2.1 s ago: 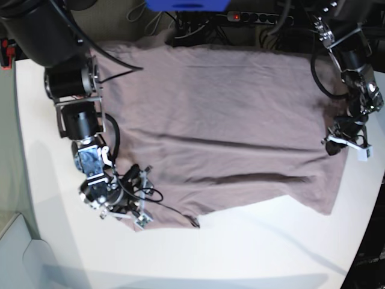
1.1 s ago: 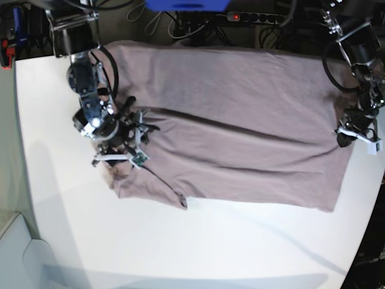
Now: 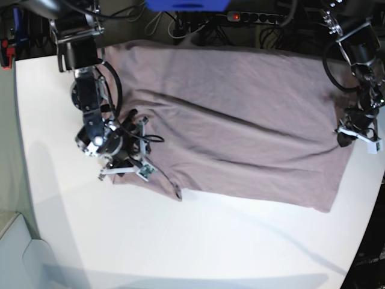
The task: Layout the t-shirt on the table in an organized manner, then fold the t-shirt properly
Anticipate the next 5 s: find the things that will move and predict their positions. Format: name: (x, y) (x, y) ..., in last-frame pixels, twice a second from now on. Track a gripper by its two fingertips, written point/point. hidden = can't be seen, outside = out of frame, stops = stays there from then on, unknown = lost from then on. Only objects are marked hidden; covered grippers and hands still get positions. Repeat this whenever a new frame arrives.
robot's right gripper: (147, 152)/(137, 164) (146, 151)/(136, 163) (144, 153)/(138, 161) (141, 155)/(140, 156) (130, 181)/(129, 182) (135, 169)/(130, 175) (140, 157)/(128, 169) (134, 167)/(131, 170) (130, 205)/(127, 208) (148, 196)/(144, 199) (150, 173)/(136, 188)

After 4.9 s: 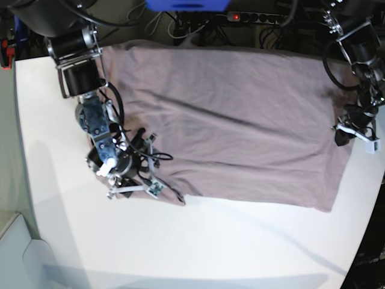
robot's right gripper: (157, 167)/(143, 184) (140, 177)/(134, 183) (132, 200)/(131, 201) (148, 247)/(147, 248) (150, 248)/(149, 249) (145, 243)/(125, 254) (124, 199)/(123, 199) (151, 192)/(150, 193) (160, 179)/(160, 179) (116, 247)/(116, 248) (140, 211)/(140, 211)

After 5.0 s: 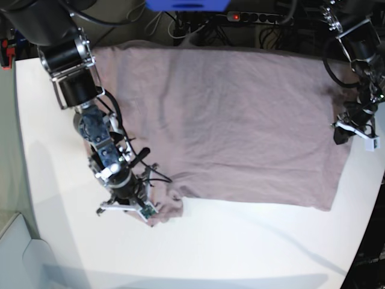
mauve t-shirt: (212, 127) (212, 127) (205, 131) (198, 134) (196, 134) (196, 134) (196, 134) (199, 141) (199, 155) stops
robot's left gripper: (336, 139)/(336, 139) (339, 142)/(339, 142) (336, 150)/(336, 150) (326, 149)/(326, 149) (329, 173)/(328, 173) (338, 133)/(338, 133) (315, 106)/(314, 106) (313, 149)/(313, 149) (313, 158)/(313, 158) (329, 154)/(329, 154) (332, 136)/(332, 136)
robot's right gripper: (140, 211)/(140, 211) (131, 158)/(131, 158) (122, 182)/(121, 182) (104, 219)/(104, 220) (108, 158)/(108, 159) (112, 124)/(111, 125) (117, 115)/(117, 115) (112, 112)/(111, 112) (107, 154)/(106, 154) (97, 156)/(96, 157) (93, 121)/(92, 122)

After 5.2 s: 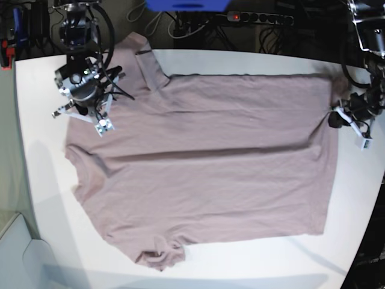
mauve t-shirt: (197, 155) (197, 155) (197, 155) (197, 155) (197, 155) (199, 155) (199, 155) (199, 155) (199, 155) (200, 156) (200, 163)
robot's left gripper: (331, 125)/(331, 125) (347, 115)/(346, 115) (362, 97)/(351, 95) (364, 78)/(343, 76) (354, 83)/(336, 83) (345, 87)/(344, 87) (345, 87)/(344, 87) (345, 89)/(344, 89) (345, 89)/(344, 89) (345, 89)/(345, 89) (360, 110)/(359, 110)
robot's right gripper: (98, 109)/(97, 109) (102, 105)/(101, 105) (99, 107)/(98, 107) (101, 101)/(90, 106) (102, 92)/(91, 97) (101, 88)/(90, 94) (112, 81)/(91, 91) (123, 60)/(99, 70) (126, 60)/(106, 69) (116, 67)/(114, 68) (110, 89)/(109, 90)

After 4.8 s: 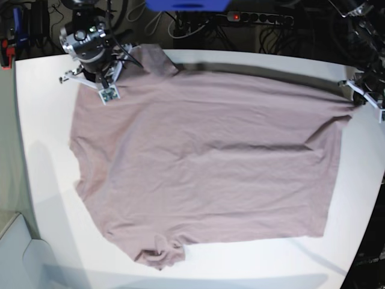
mauve t-shirt: (200, 157) (200, 171) (203, 182) (205, 186) stops
robot's left gripper: (356, 102)/(356, 102) (362, 121)/(362, 121) (364, 143)/(363, 143) (364, 158)/(363, 158) (344, 162)/(344, 162) (348, 157)/(343, 157) (361, 154)/(342, 155) (362, 129)/(345, 133) (348, 144)/(330, 147) (342, 140)/(335, 142) (340, 140)/(339, 141)
robot's right gripper: (111, 81)/(109, 82) (110, 114)/(109, 114) (104, 150)/(103, 151) (107, 166)/(106, 167) (121, 168)/(120, 169) (123, 177)/(116, 181) (112, 164)/(93, 175) (107, 124)/(88, 133) (105, 121)/(86, 129) (99, 120)/(79, 128) (101, 120)/(83, 127)

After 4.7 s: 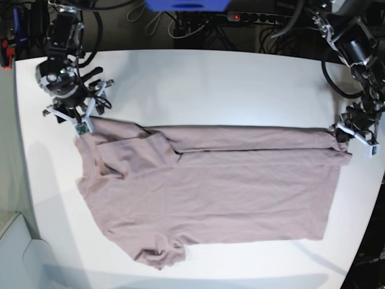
mauve t-shirt: (205, 186) (206, 184) (207, 184) (211, 189) (216, 189) (214, 168) (212, 147) (211, 139) (209, 135) stops
robot's left gripper: (339, 141)/(339, 141) (340, 139)/(339, 139) (350, 137)/(349, 137) (361, 159)/(360, 159) (372, 189)/(371, 190) (377, 144)/(376, 144) (362, 101)/(361, 102) (356, 84)/(355, 84) (363, 82)/(348, 83) (377, 82)/(361, 86) (378, 96)/(361, 100)
robot's right gripper: (101, 114)/(83, 121) (97, 122)/(86, 126) (84, 125)/(83, 126) (82, 165)/(81, 166) (89, 196)/(88, 197) (78, 143)/(77, 143) (89, 83)/(88, 84) (89, 71)/(88, 71) (74, 67)/(63, 74) (60, 79)/(48, 85) (74, 138)/(54, 148)

